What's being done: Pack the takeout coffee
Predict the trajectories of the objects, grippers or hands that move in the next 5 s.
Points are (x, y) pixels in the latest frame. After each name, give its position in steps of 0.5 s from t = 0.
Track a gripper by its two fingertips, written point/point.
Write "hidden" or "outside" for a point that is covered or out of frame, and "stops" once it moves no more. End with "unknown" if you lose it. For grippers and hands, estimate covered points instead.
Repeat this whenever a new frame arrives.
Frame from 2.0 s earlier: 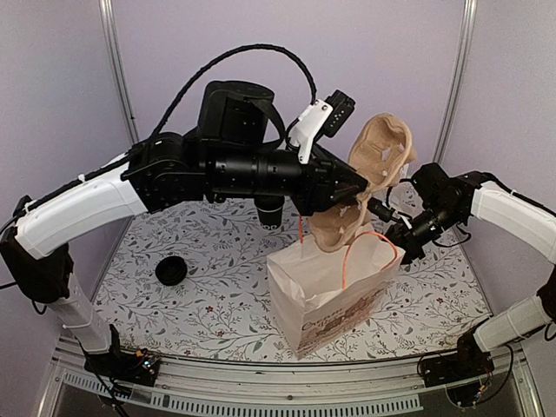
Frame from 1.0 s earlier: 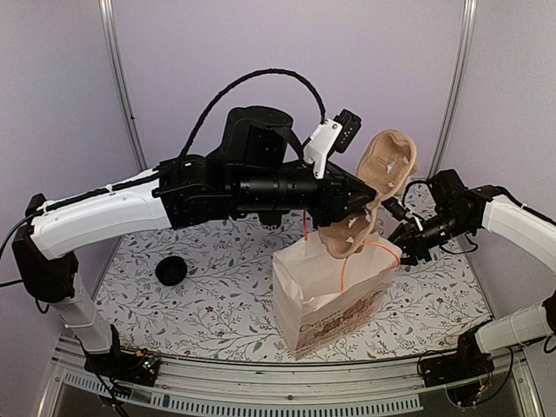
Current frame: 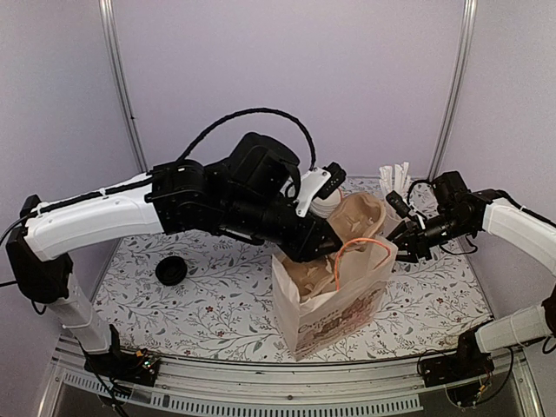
brown pulp cup carrier: (334, 250) (308, 271) (302, 277) (293, 279) (281, 279) (275, 282) (265, 299) hidden hidden hidden hidden
paper bag with orange handles: (329, 290) (305, 294) (298, 295) (290, 294) (276, 294) (271, 295) (265, 294) (264, 291) stops
robot's left gripper: (330, 239)/(340, 246) (305, 265)/(315, 272) (296, 276)/(305, 282) (290, 275)/(299, 281) (281, 275)/(290, 280) (273, 281)/(282, 285) (260, 293)/(268, 298) (261, 306)/(268, 311) (259, 317)/(265, 322) (259, 320)/(266, 326) (258, 313)/(272, 324)
robot's right gripper: (381, 255)/(381, 247) (381, 255)/(380, 248) (381, 255)/(380, 248) (382, 255)/(381, 248) (362, 189)/(361, 178) (343, 221)/(343, 212) (343, 222)/(343, 213) (344, 229)/(344, 220) stops

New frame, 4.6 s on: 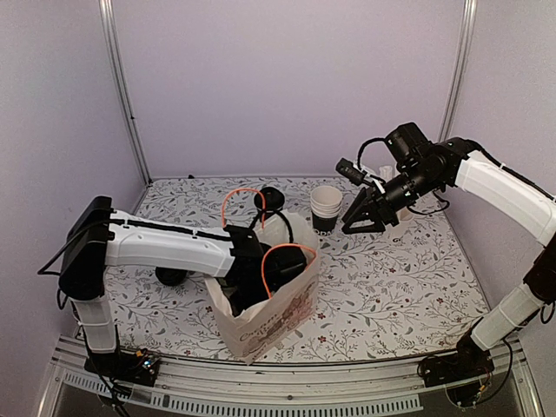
brown pulp cup carrier: hidden hidden hidden hidden hidden hidden (261, 291) (242, 238) hidden hidden (264, 250)
paper bag with orange handles: (264, 288) (267, 287) (270, 285) (269, 283) (269, 283) (265, 274) (260, 262) (257, 242) (277, 272) (287, 283) (258, 227)
robot's left gripper: (259, 320)/(266, 326) (259, 310)/(274, 322) (266, 277)/(290, 292) (256, 231)/(281, 245) (186, 229)/(210, 238) (223, 230)/(237, 236) (232, 220)/(232, 220) (236, 224)/(237, 224) (266, 268)/(266, 268) (271, 249)/(271, 249) (216, 192)/(216, 192)
robot's right gripper: (344, 231)/(344, 221) (344, 231)/(345, 221) (346, 233)/(346, 223) (351, 234)/(351, 223) (365, 228)/(359, 213) (362, 237)/(360, 223) (392, 225)/(395, 215) (401, 236)/(404, 226) (402, 235)/(405, 224) (401, 236)/(404, 225) (399, 227)/(401, 216)

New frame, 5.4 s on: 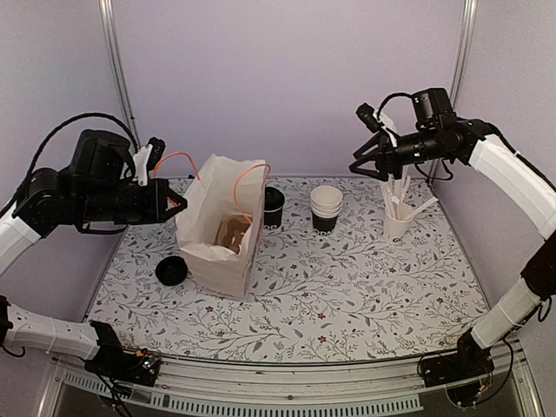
paper bag with orange handles: (222, 226) (219, 237) (208, 246) stops
black lidded coffee cup: (269, 208) (269, 208) (269, 208) (269, 208) (269, 208) (269, 208) (277, 209) (322, 252) (365, 257) (375, 260) (375, 264)
robot's left gripper: (185, 204)/(185, 204) (177, 214)/(177, 214) (166, 226)/(171, 223) (164, 235)/(180, 224) (164, 234)/(181, 223) (163, 233)/(180, 223) (162, 232)/(179, 222) (157, 223)/(174, 213) stops
robot's right gripper: (350, 169)/(354, 157) (290, 174)/(303, 162) (262, 195)/(282, 180) (257, 199)/(278, 184) (259, 201)/(276, 189) (259, 202)/(274, 190) (267, 201)/(281, 188) (312, 243)/(322, 225) (363, 255)/(374, 237) (370, 256)/(383, 238) (371, 257)/(387, 235)

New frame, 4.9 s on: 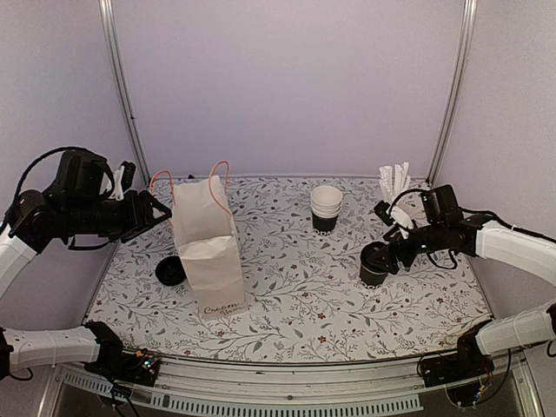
paper bag with orange handles: (209, 246) (209, 246) (208, 245) (239, 248) (259, 259) stops
robot's left gripper: (154, 223)/(171, 213) (164, 221)/(178, 213) (181, 210)/(182, 210) (220, 205)/(220, 205) (257, 221)/(258, 221) (245, 201)/(263, 212) (197, 169)/(222, 178) (200, 177)/(225, 185) (201, 184)/(226, 192) stops
robot's right gripper: (369, 259)/(385, 238) (391, 235)/(411, 213) (390, 237)/(410, 215) (390, 237)/(409, 214) (391, 225)/(402, 204) (385, 255)/(394, 232) (379, 262)/(389, 241) (373, 261)/(383, 239) (373, 263)/(382, 245) stops

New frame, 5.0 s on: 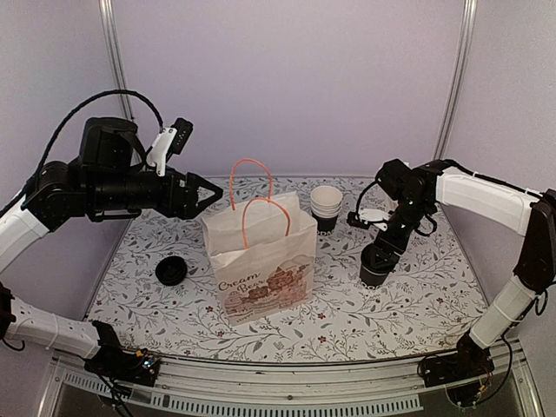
paper bag with orange handles: (261, 258) (261, 258) (261, 258) (261, 258) (262, 258) (268, 261) (281, 268) (291, 270) (289, 266) (294, 278) (299, 290)
black lidded coffee cup: (376, 264) (378, 259) (373, 223) (362, 166) (341, 137) (295, 186) (287, 208) (290, 255) (310, 264) (317, 271) (322, 277)
robot's left gripper: (197, 185)/(222, 193) (196, 185)/(221, 193) (196, 193)/(221, 202) (206, 198)/(222, 203) (224, 211)/(230, 213) (235, 213)/(235, 213) (250, 225)/(250, 225) (258, 225)/(258, 225) (259, 206)/(271, 215) (220, 168)/(239, 179) (262, 224)/(276, 231)
robot's right gripper: (374, 266)/(383, 246) (376, 266)/(384, 246) (376, 231)/(382, 208) (374, 171)/(381, 145) (365, 142)/(368, 112) (318, 194)/(313, 156) (302, 212)/(298, 176) (307, 259)/(295, 222) (324, 273)/(313, 237) (334, 293)/(319, 258) (337, 299)/(320, 268)

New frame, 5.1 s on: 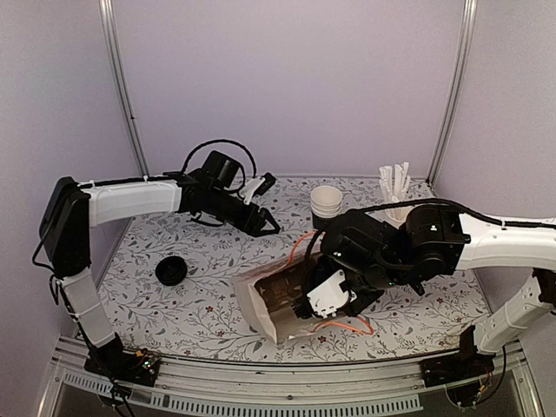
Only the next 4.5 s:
paper bag with orange handles: (300, 292) (298, 289) (297, 289) (294, 282) (294, 278) (294, 274) (292, 269) (290, 278) (289, 287) (287, 291)
black lidded coffee cup: (323, 278) (319, 277) (315, 279) (304, 273) (301, 270) (298, 268) (296, 266) hidden hidden hidden
robot's left gripper: (265, 224)/(278, 230) (273, 235)/(283, 239) (278, 237)/(287, 241) (282, 245)/(290, 248) (283, 246)/(290, 250) (283, 246)/(291, 250) (281, 244)/(289, 248) (272, 238)/(282, 241) (268, 235)/(278, 238) (265, 233)/(274, 235)
robot's right gripper: (337, 299)/(320, 268) (327, 292)/(312, 261) (326, 304)/(310, 273) (317, 289)/(304, 259) (312, 282)/(300, 252) (310, 283)/(300, 253) (304, 281)/(293, 252) (305, 292)/(294, 263) (311, 304)/(298, 276) (310, 313)/(298, 287)

